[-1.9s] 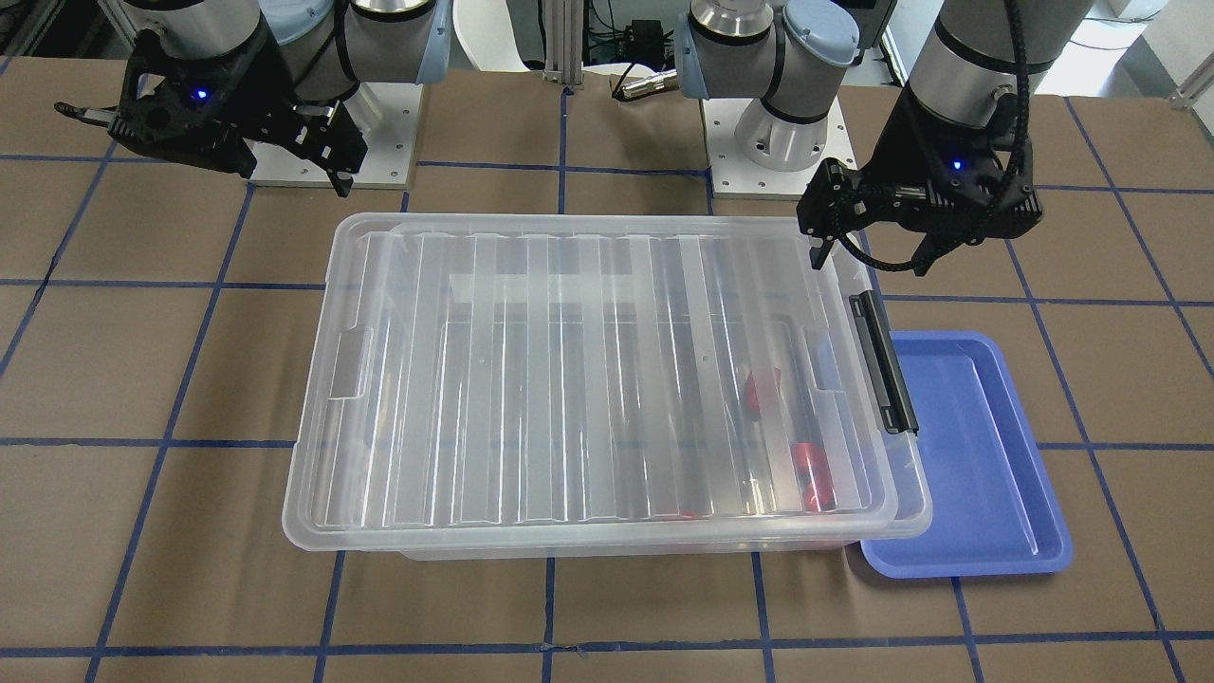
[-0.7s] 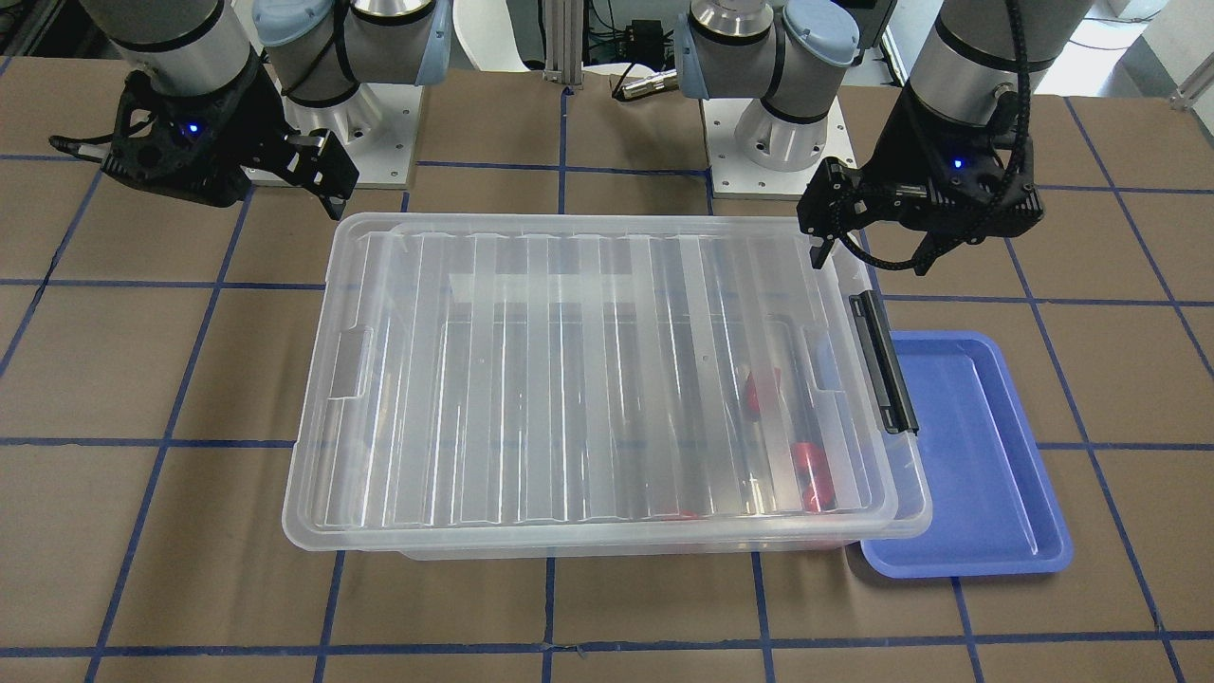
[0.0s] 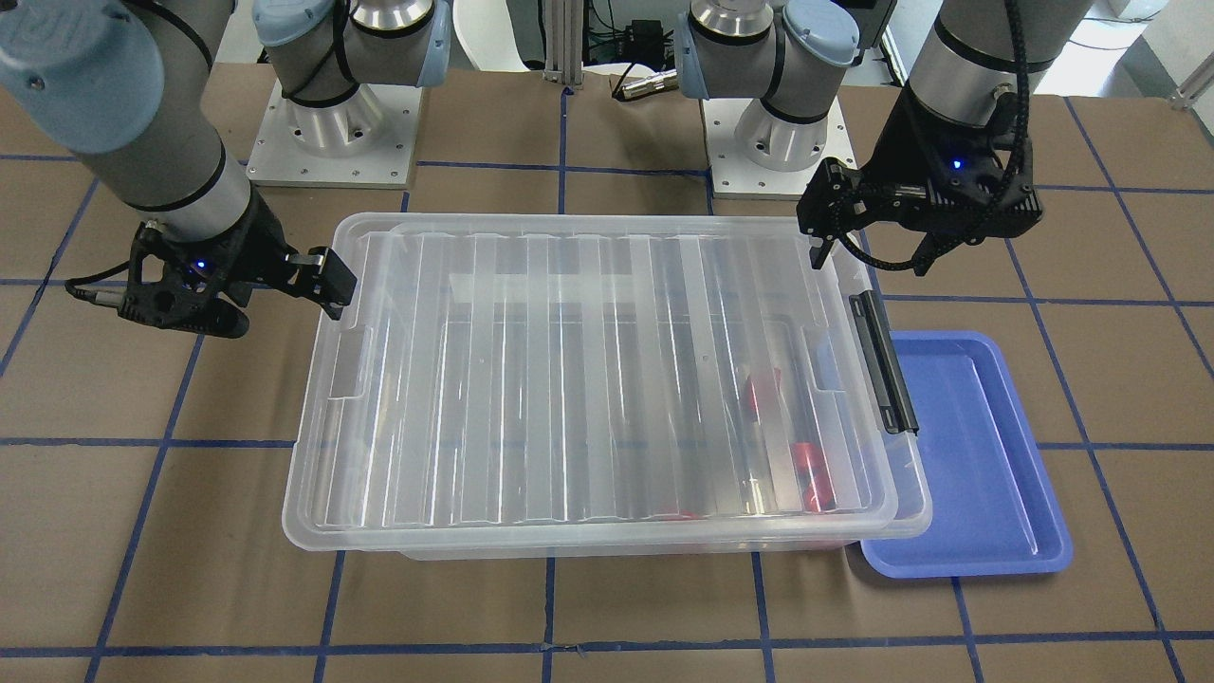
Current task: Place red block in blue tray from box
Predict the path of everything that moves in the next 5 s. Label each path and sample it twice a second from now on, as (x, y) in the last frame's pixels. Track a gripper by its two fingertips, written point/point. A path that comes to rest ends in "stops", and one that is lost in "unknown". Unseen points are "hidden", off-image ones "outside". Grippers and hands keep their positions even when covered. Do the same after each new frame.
clear plastic box lid: (590, 378) (590, 378) (587, 378) (579, 378) (561, 378) (525, 378) (493, 378) (468, 377) (446, 375) (424, 374) (421, 374)
robot's right gripper: (336, 310)/(251, 298) (342, 347)/(260, 338) (335, 362)/(254, 353) (321, 368)/(241, 358) (300, 373)/(219, 363) (259, 376)/(178, 365) (231, 377)/(149, 367) (208, 375)/(124, 367) (182, 372)/(98, 365) (164, 370)/(79, 364) (161, 368)/(76, 362)

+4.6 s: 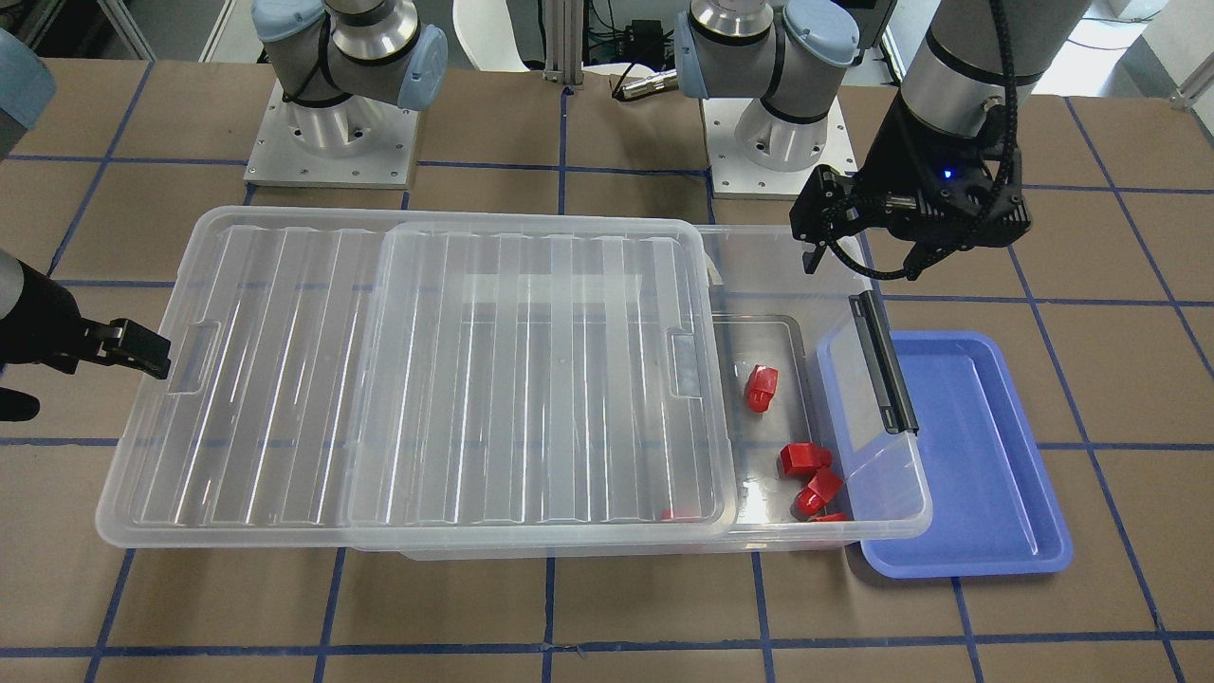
robot's left gripper: (903, 274)/(811, 268) (897, 276)/(806, 269) (896, 281)/(805, 273) (887, 305)/(799, 289) (839, 357)/(765, 338) (818, 358)/(750, 336) (797, 361)/(732, 341) (793, 362)/(729, 344) (790, 369)/(727, 350) (789, 373)/(727, 355) (787, 377)/(726, 360)
robot's right gripper: (163, 370)/(78, 364) (161, 368)/(76, 362) (161, 364)/(76, 358) (158, 323)/(68, 317) (187, 217)/(92, 211) (256, 186)/(162, 178) (271, 185)/(178, 175) (314, 184)/(224, 169) (321, 183)/(232, 169) (319, 185)/(228, 172) (317, 205)/(227, 191)

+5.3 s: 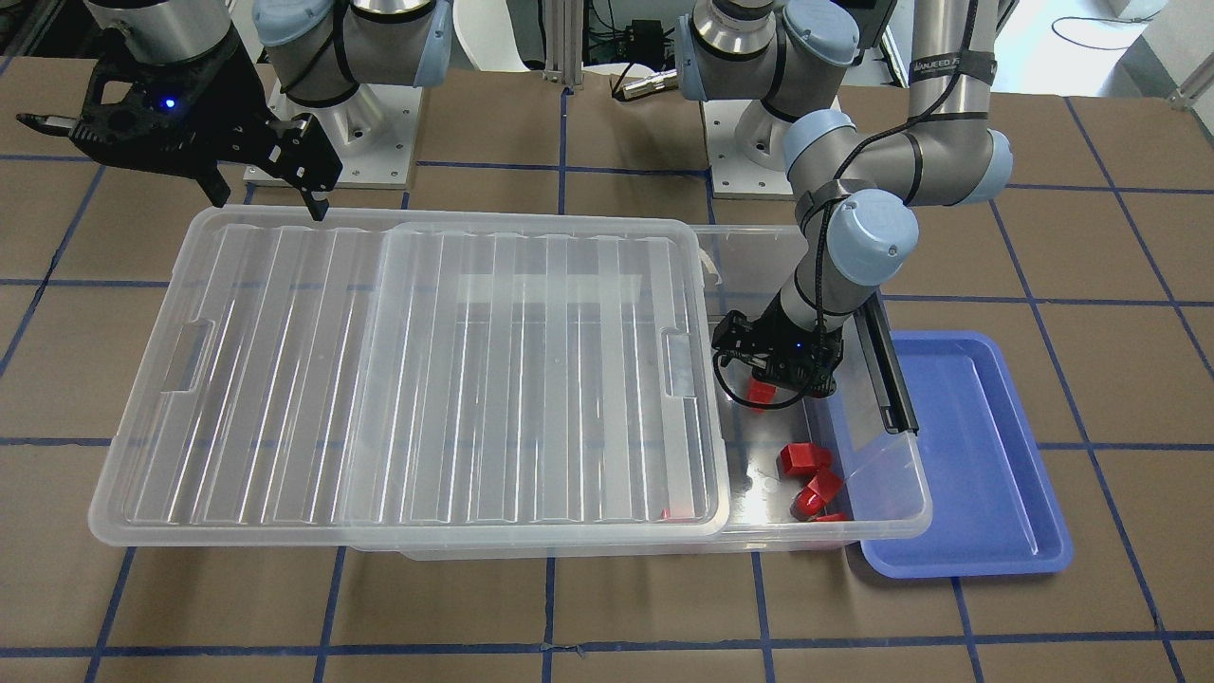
red block: (761, 389) (758, 390) (755, 390) (761, 385) (796, 362) (831, 338) (888, 361) (953, 402) (976, 423) (961, 428) (945, 432)
robot's left gripper: (787, 379)/(726, 362) (789, 381)/(728, 365) (784, 381)/(729, 367) (766, 380)/(744, 375) (786, 382)/(762, 378) (822, 333)/(795, 329) (949, 328)/(923, 328) (1013, 383)/(991, 380) (974, 412)/(954, 409) (955, 415)/(935, 412) (996, 418)/(945, 413)
robot's right gripper: (318, 214)/(228, 202) (324, 222)/(235, 210) (328, 226)/(239, 216) (329, 195)/(237, 190) (325, 193)/(233, 187) (324, 193)/(232, 187) (324, 193)/(232, 186) (327, 194)/(236, 187) (332, 192)/(241, 186) (361, 190)/(275, 190) (349, 188)/(262, 184)

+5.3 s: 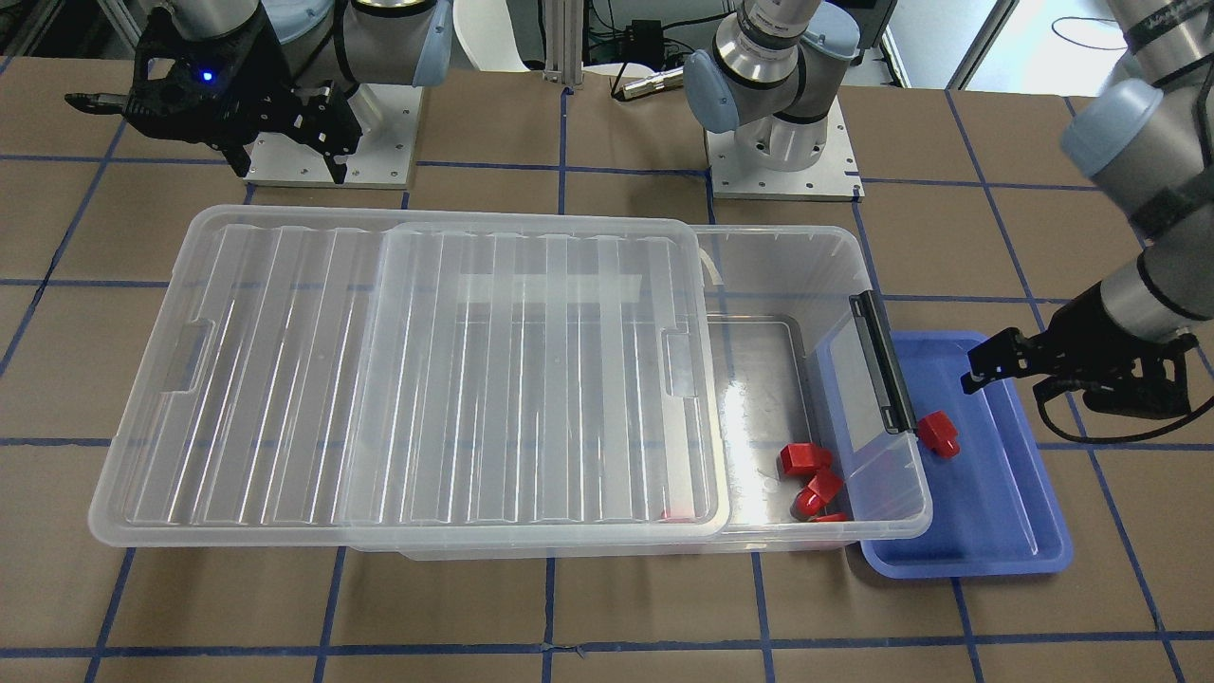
robot's left gripper: (1029, 396)/(963, 388) (985, 311)/(898, 303) (893, 266)/(801, 257) stops

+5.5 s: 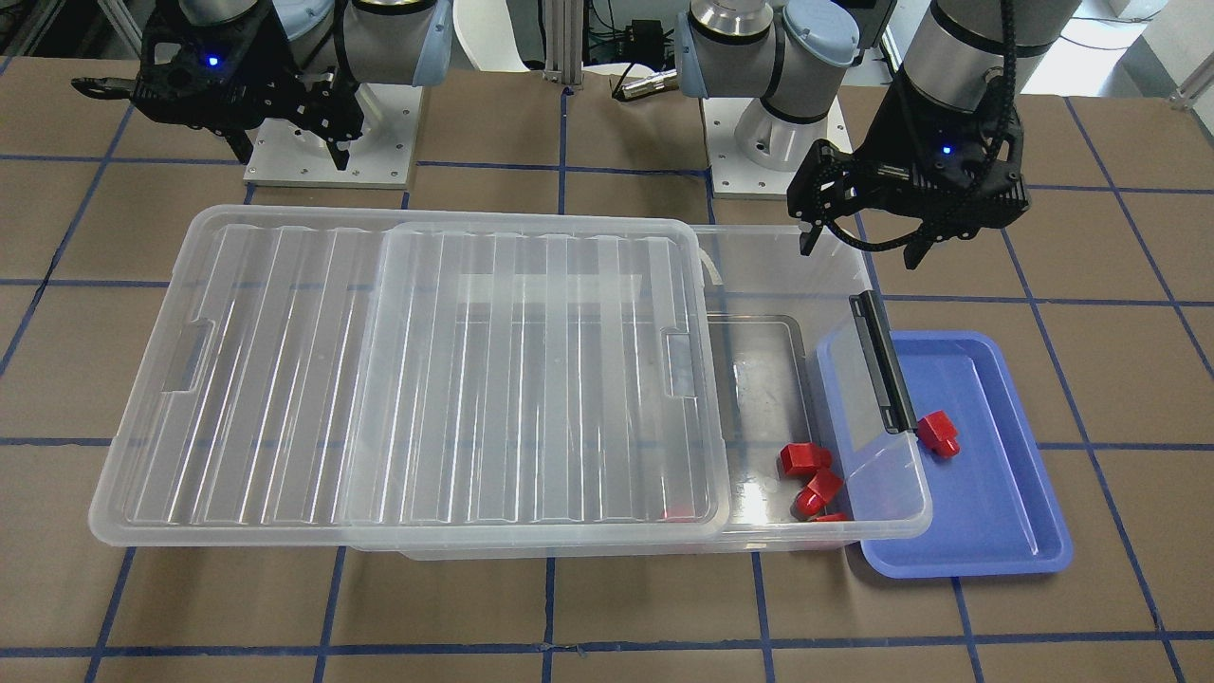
clear plastic box lid: (413, 374) (413, 374) (413, 374) (413, 374) (419, 374) (426, 374) (434, 374) (487, 375) (545, 377) (574, 378) (590, 378)
robot's right gripper: (341, 165)/(253, 158) (336, 167)/(247, 160) (217, 187)/(123, 181) (102, 266)/(7, 262) (99, 321)/(9, 320) (131, 337)/(44, 339) (163, 344)/(77, 349) (205, 353)/(121, 357) (264, 358)/(182, 358) (307, 361)/(226, 360) (284, 334)/(195, 332)

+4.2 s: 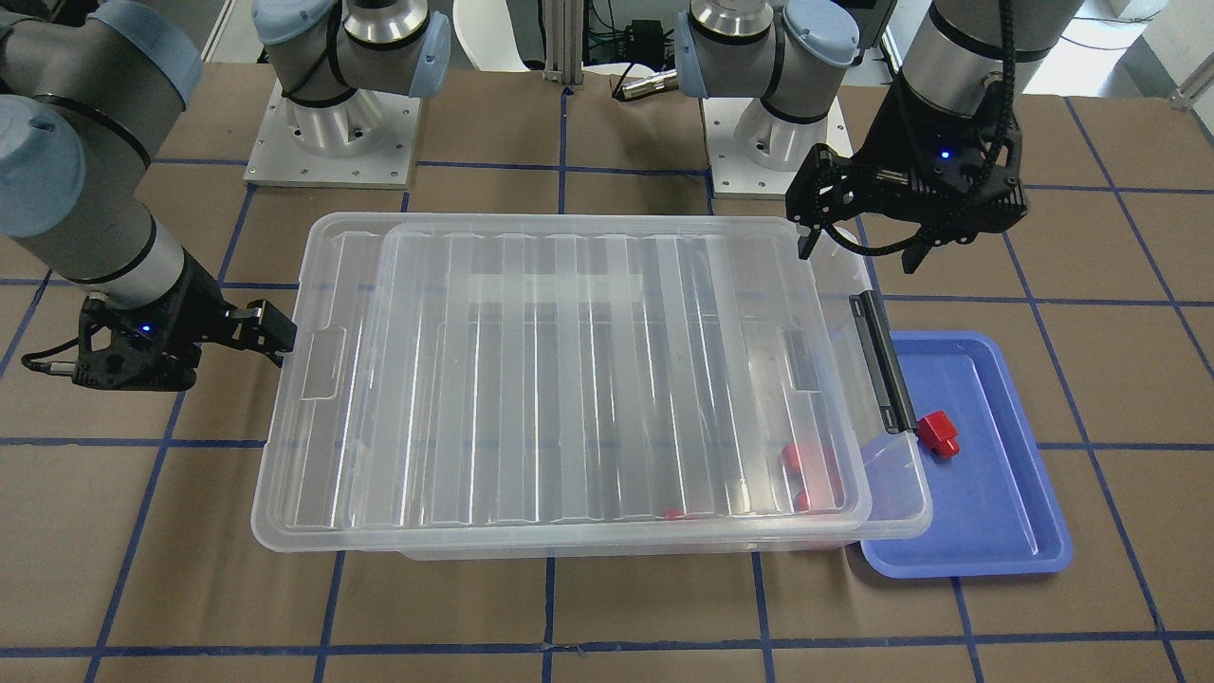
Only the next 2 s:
clear plastic box lid: (563, 378) (579, 378) (590, 378) stops
robot's right gripper: (281, 360)/(199, 359) (305, 362)/(223, 361) (282, 304)/(191, 301) (331, 216)/(239, 212) (340, 204)/(249, 200)

